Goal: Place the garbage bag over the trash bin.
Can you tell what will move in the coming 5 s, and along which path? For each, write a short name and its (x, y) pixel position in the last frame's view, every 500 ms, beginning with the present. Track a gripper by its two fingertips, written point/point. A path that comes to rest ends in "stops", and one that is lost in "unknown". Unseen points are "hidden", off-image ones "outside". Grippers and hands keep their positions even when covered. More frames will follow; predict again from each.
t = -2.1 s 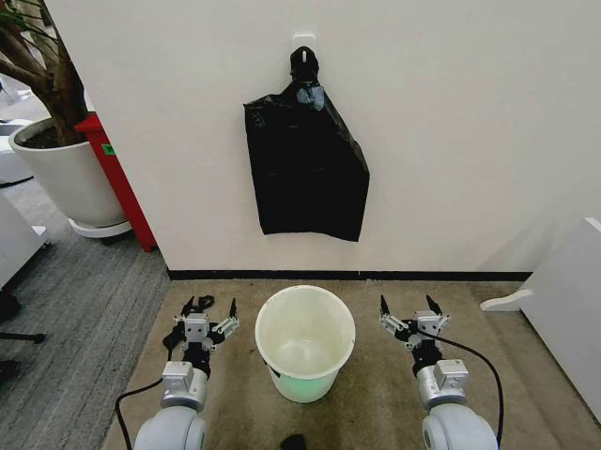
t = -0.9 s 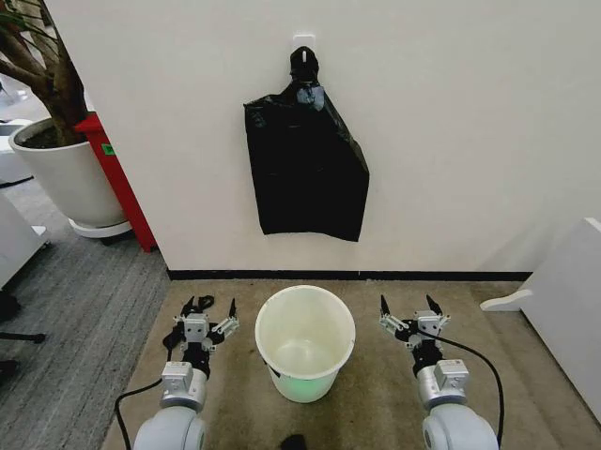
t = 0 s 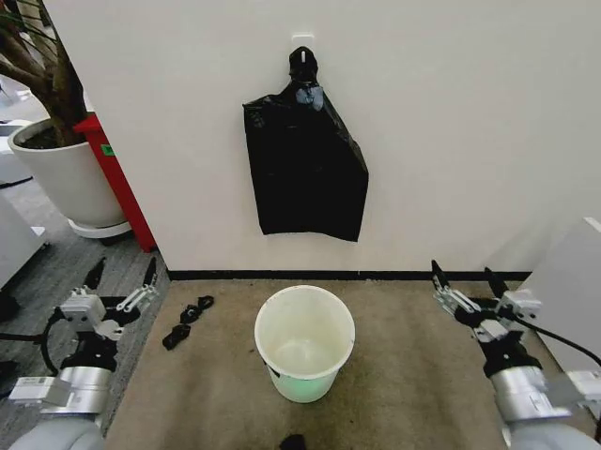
robot's left gripper: (101, 261)/(148, 260) (105, 271)/(152, 269) (109, 283)/(155, 280) stops
robot's right gripper: (484, 266)/(439, 262) (411, 218)/(377, 217) (351, 139)/(318, 136) (333, 79)/(297, 71) (322, 90)/(287, 81) (321, 88)/(288, 82) (311, 90)/(298, 87) (304, 90)/(303, 89) (294, 84)/(294, 84) (289, 109)/(289, 109) (293, 134)/(292, 134)

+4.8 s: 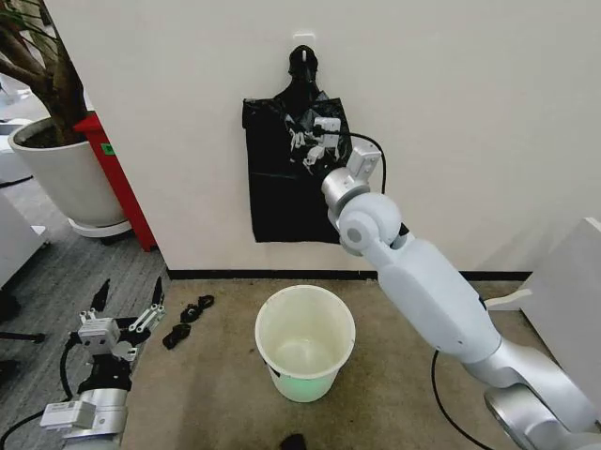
robot's right gripper: (292, 118)/(291, 118) (293, 149)/(293, 149) (292, 175)/(292, 175) (292, 194)/(292, 194) (293, 214)/(292, 214) (291, 235)/(291, 235) (290, 250)/(290, 250) (291, 259)/(290, 259) (290, 268)/(290, 268) (291, 272)/(291, 272) (291, 273)/(291, 273)

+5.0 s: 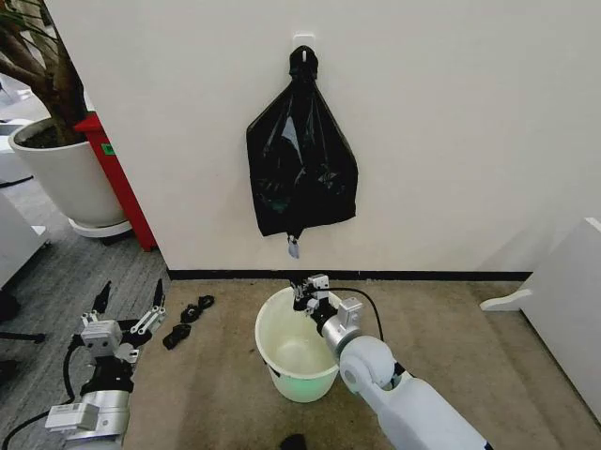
black plastic garbage bag: (301, 165) (301, 164) (301, 164) (301, 164) (301, 164) (301, 164) (301, 164) (301, 164) (300, 164) (291, 165) (288, 165)
robot's left gripper: (107, 285)/(154, 282) (112, 277)/(158, 275) (170, 204)/(203, 207) (249, 156)/(276, 159) (287, 154)/(315, 158) (281, 163)/(310, 167) (281, 165)/(305, 169) (283, 166)/(288, 166) (272, 159)/(272, 159) (236, 150)/(236, 150) (230, 159)/(230, 159)
robot's right gripper: (291, 273)/(291, 273) (325, 235)/(306, 238) (357, 196)/(322, 202) (364, 194)/(329, 199) (367, 198)/(332, 202) (363, 201)/(328, 206) (366, 205)/(331, 209) (360, 204)/(325, 209) (359, 199)/(324, 204) (338, 157)/(300, 159) (316, 155)/(276, 160)

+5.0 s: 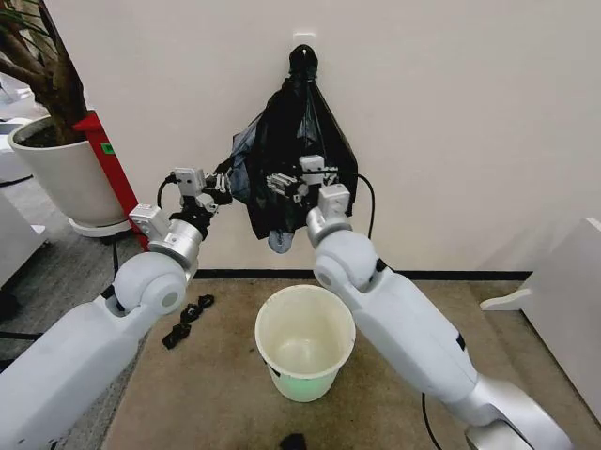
black plastic garbage bag: (288, 165) (288, 165) (288, 164) (287, 165) (292, 168) (301, 174) stops
robot's left gripper: (230, 159)/(230, 159) (229, 155)/(230, 155) (230, 154)/(230, 154) (231, 154)/(232, 154) (234, 156)/(234, 156) (267, 201)/(267, 201) (262, 181)/(262, 181) (262, 180)/(262, 180) stops
robot's right gripper: (316, 155)/(276, 160) (316, 154)/(281, 161) (310, 153)/(295, 155) (304, 159)/(304, 159) (331, 142)/(331, 142) (360, 209)/(360, 209) (361, 168)/(352, 170) (338, 164)/(308, 174) (345, 171)/(311, 180) (344, 164)/(327, 169) (336, 161)/(336, 161)

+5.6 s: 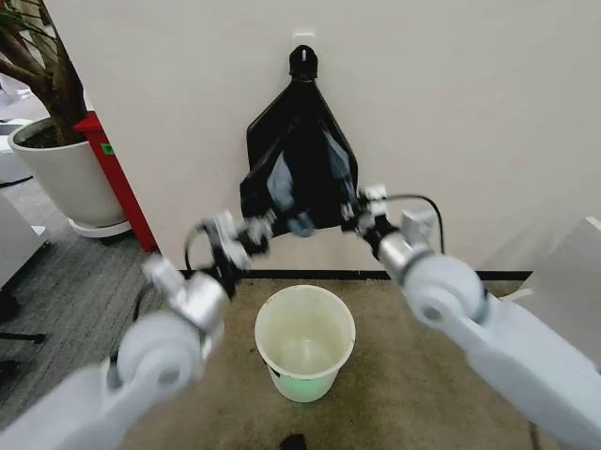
black plastic garbage bag: (300, 172) (304, 188) (307, 205) (311, 222) (313, 246) (314, 267) (306, 280) (302, 293) (305, 307) (301, 315) (302, 327)
robot's left gripper: (275, 202)/(275, 202) (288, 232)/(289, 232) (260, 220)/(261, 220) (195, 140)/(195, 140) (200, 164)/(200, 164) (224, 177)/(224, 177) (213, 175)/(213, 175) (230, 214)/(230, 214) (240, 251)/(240, 251) (239, 266)/(239, 266) (244, 329)/(244, 329)
robot's right gripper: (337, 191)/(337, 192) (353, 188)/(353, 188) (390, 172)/(390, 172) (419, 140)/(419, 140) (404, 180)/(404, 180) (391, 198)/(391, 198) (374, 212)/(374, 212) (366, 238)/(366, 238) (357, 263)/(357, 263) (346, 288)/(346, 288) (345, 327)/(345, 327)

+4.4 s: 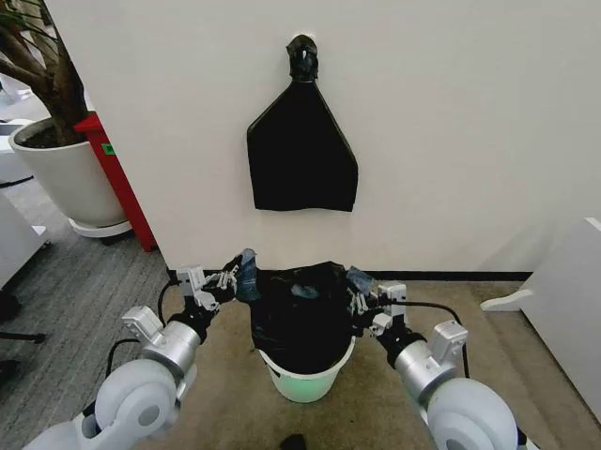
black plastic garbage bag: (301, 312) (301, 324) (304, 337) (305, 348) (302, 361) (297, 364) (295, 353) (296, 355) (296, 349) stops
robot's left gripper: (239, 261)/(239, 261) (243, 319)/(244, 319) (241, 351)/(241, 351) (225, 358)/(226, 358) (211, 365)/(212, 365) (206, 355)/(206, 355) (210, 338)/(210, 338) (207, 336)/(207, 336) (205, 329)/(205, 329) (202, 325)/(203, 325) (206, 318)/(206, 318)
robot's right gripper: (346, 282)/(346, 282) (343, 321)/(342, 321) (348, 356)/(348, 356) (363, 371)/(363, 371) (379, 392)/(379, 392) (373, 377)/(373, 377) (370, 367)/(370, 367) (381, 371)/(381, 371) (381, 381)/(380, 381) (387, 374)/(386, 374) (381, 374)/(380, 374)

